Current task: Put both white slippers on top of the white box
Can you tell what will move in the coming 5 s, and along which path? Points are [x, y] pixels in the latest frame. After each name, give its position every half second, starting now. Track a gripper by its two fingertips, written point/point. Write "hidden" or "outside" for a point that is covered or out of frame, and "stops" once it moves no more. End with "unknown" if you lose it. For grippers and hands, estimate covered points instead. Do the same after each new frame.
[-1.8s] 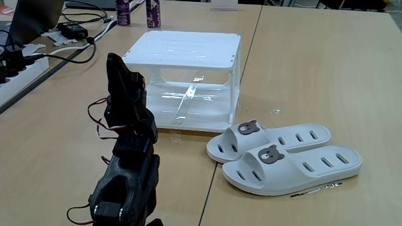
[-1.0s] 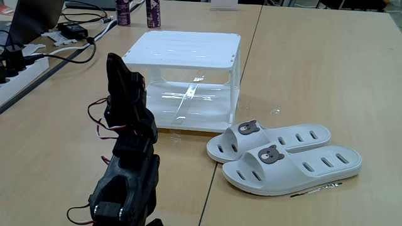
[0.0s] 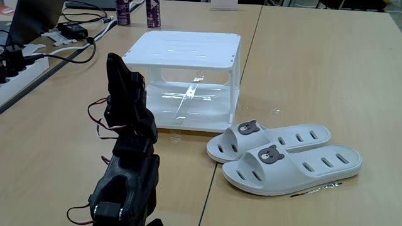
white slipper with bear: [268, 141] [268, 141] [268, 141] [268, 141] [268, 141] [269, 141] [272, 136] [278, 123] [283, 97] [261, 45] [170, 26]
gripper: [112, 58]/[112, 58] [158, 39]/[158, 39] [184, 124]/[184, 124] [221, 139]/[221, 139] [233, 131]/[230, 141] [241, 122]/[239, 132] [260, 118]/[258, 128] [264, 124]/[264, 125] [276, 71]/[276, 72] [269, 13]/[269, 14] [151, 1]/[150, 2]

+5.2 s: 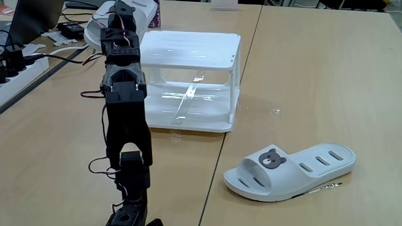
white slipper with bear: [121, 22] [141, 24] [150, 30] [154, 38] [155, 41] stops
gripper: [121, 2]/[120, 3] [137, 4]/[136, 5] [145, 8]/[145, 8] [147, 16]/[145, 29] [145, 21]/[143, 35] [197, 9]/[196, 12] [149, 26]/[149, 26] [201, 104]/[201, 104] [250, 158]/[250, 158] [259, 155]/[253, 167] [277, 148]/[272, 160]

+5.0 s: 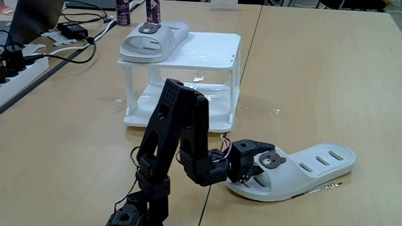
white slipper with bear: [288, 172] [290, 171] [301, 151] [285, 115] [246, 76] [207, 37] [193, 42] [199, 34] [199, 34] [199, 40] [198, 45]
gripper: [277, 148]/[272, 160] [286, 145]/[282, 157] [291, 150]/[291, 150] [317, 58]/[316, 58] [281, 1]/[281, 2] [205, 4]/[205, 5] [192, 22]/[192, 22] [198, 9]/[198, 9] [199, 11]/[199, 12] [200, 25]/[197, 37] [195, 28]/[192, 42]

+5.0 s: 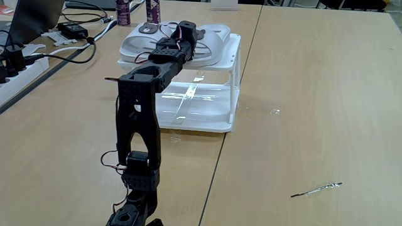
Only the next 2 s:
gripper: [195, 28]/[192, 42] [189, 27]/[185, 44] outside outside [116, 52]/[116, 52]

